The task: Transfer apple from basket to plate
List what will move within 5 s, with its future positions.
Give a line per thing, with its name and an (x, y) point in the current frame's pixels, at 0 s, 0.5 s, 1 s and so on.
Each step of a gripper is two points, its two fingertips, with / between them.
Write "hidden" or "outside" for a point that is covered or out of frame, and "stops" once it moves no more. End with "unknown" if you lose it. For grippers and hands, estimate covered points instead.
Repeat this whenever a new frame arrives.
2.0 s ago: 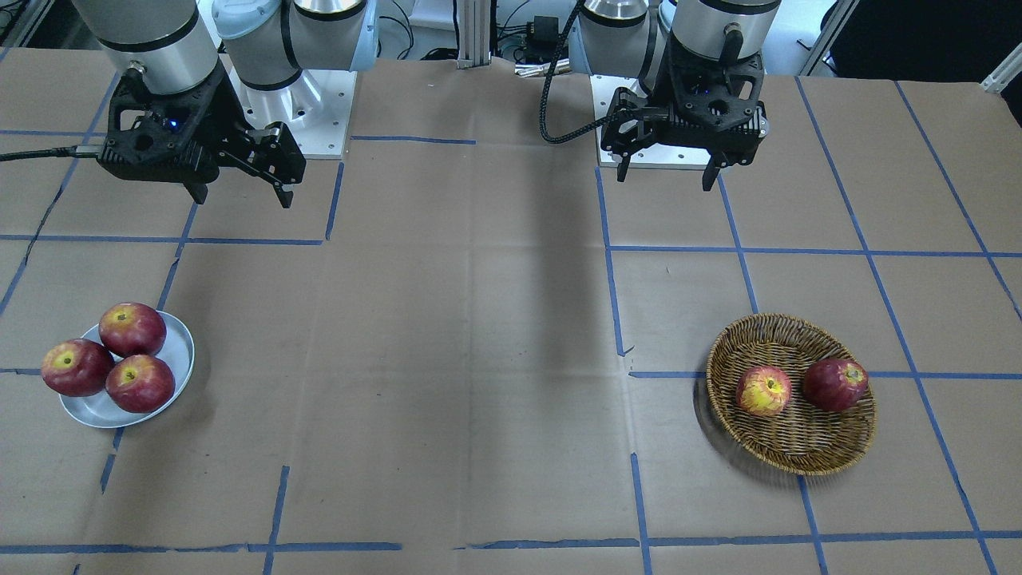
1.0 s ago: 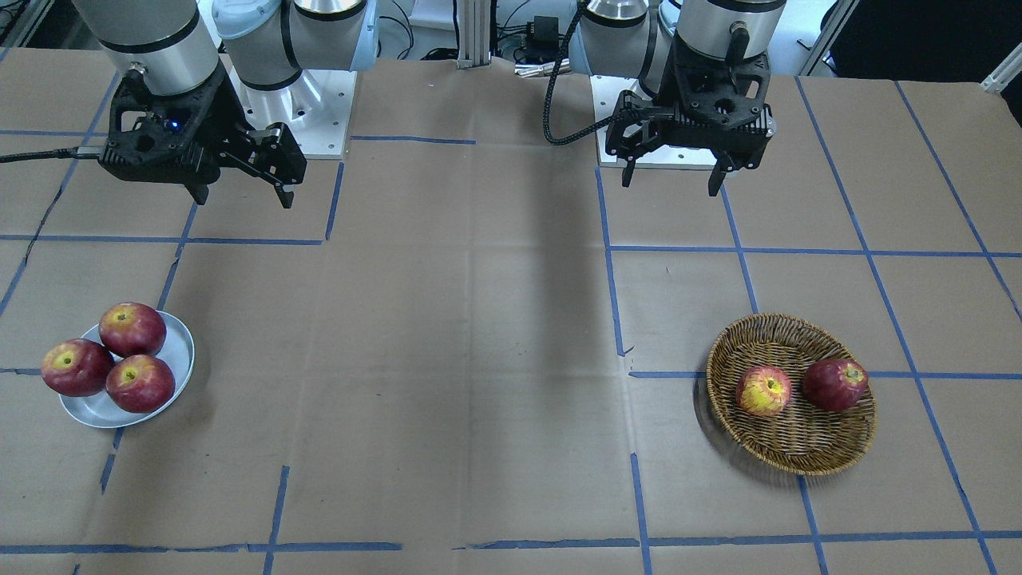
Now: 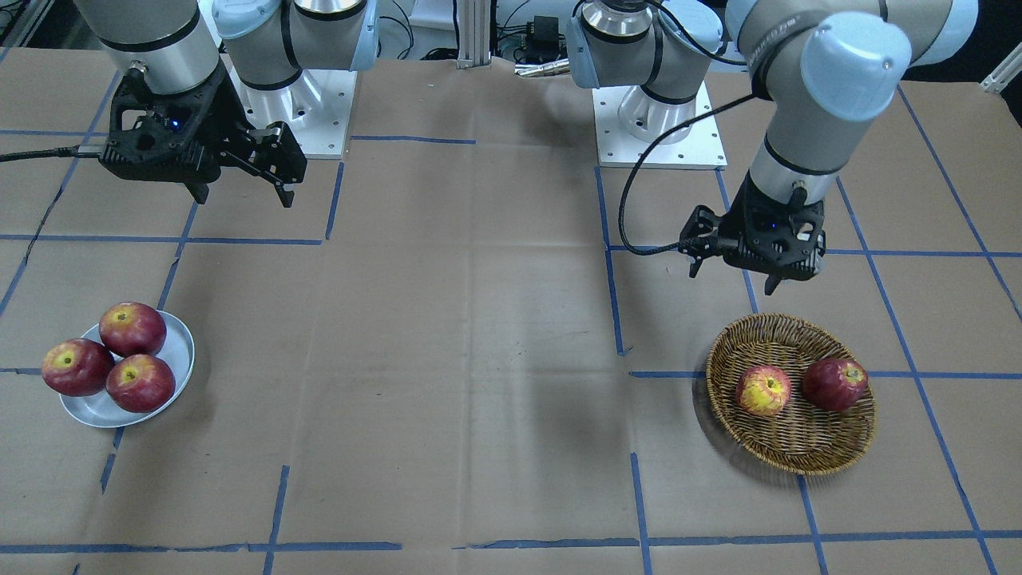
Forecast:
yellow-red apple: (765, 390) (765, 390) (765, 390) (765, 390) (765, 390) (717, 388) (654, 385) (575, 380) (480, 374) (464, 369) (468, 366)
robot's left gripper: (762, 285)/(693, 269) (776, 362)/(714, 341) (793, 403)/(733, 378) (803, 409)/(745, 387) (789, 406)/(736, 385) (772, 403)/(739, 390) (714, 393)/(679, 385) (559, 388)/(522, 387) (481, 386)/(446, 385) (482, 376)/(449, 375) (484, 374)/(451, 374)

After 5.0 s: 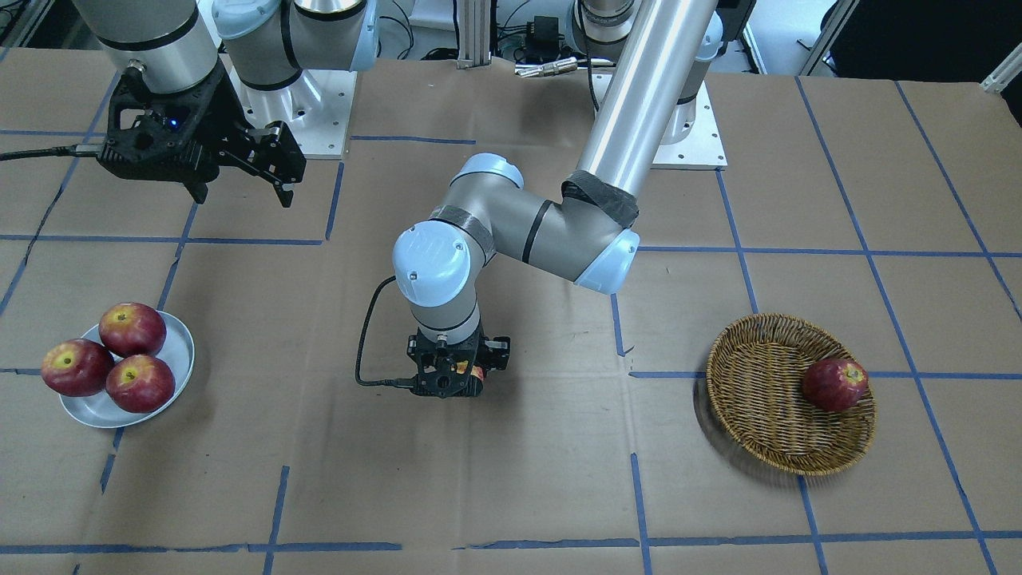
robot's left gripper: (484, 374)/(451, 374) (487, 373)/(447, 373) (508, 352)/(445, 349) (607, 238)/(533, 230) (677, 141)/(599, 132) (692, 132)/(615, 124) stops
robot's right gripper: (286, 202)/(208, 198) (286, 202)/(208, 199) (286, 202)/(208, 199) (286, 202)/(207, 199) (290, 208)/(212, 203) (392, 263)/(319, 258) (487, 342)/(423, 338) (501, 370)/(443, 366) (496, 369)/(442, 365) (488, 374)/(452, 372) (423, 343)/(380, 340)

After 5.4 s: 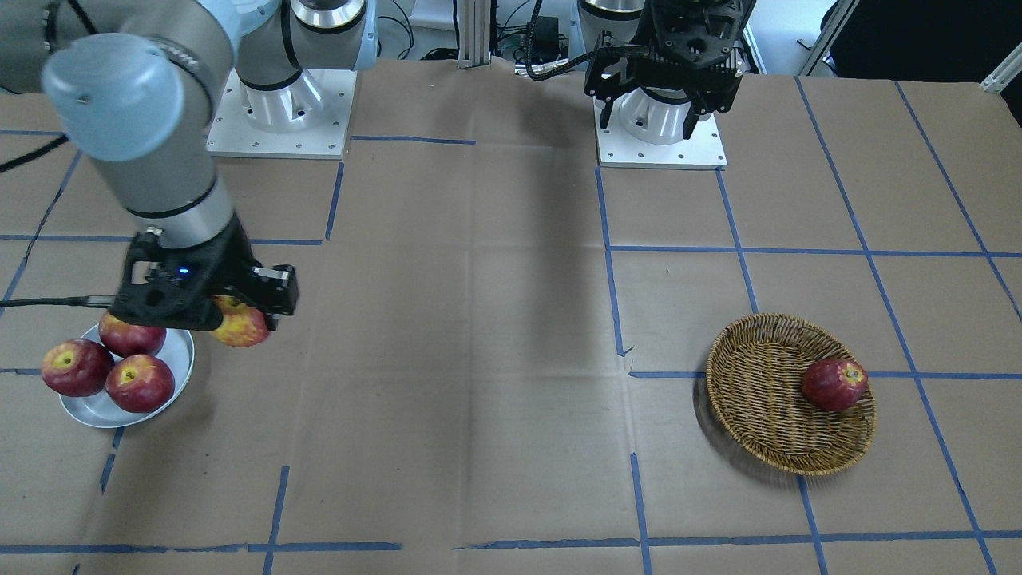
yellow-red apple: (240, 321) (96, 314) (58, 342) (63, 350) (78, 347) (90, 345) stops
robot's right gripper: (281, 325)/(233, 321) (112, 316)/(60, 318) (87, 343)/(40, 349) (112, 357)/(67, 364) (119, 352)/(75, 359) (125, 347)/(82, 353) (129, 339)/(68, 348) (111, 314)/(36, 323) (171, 252)/(90, 258) (278, 210)/(198, 211) (289, 204)/(210, 206)

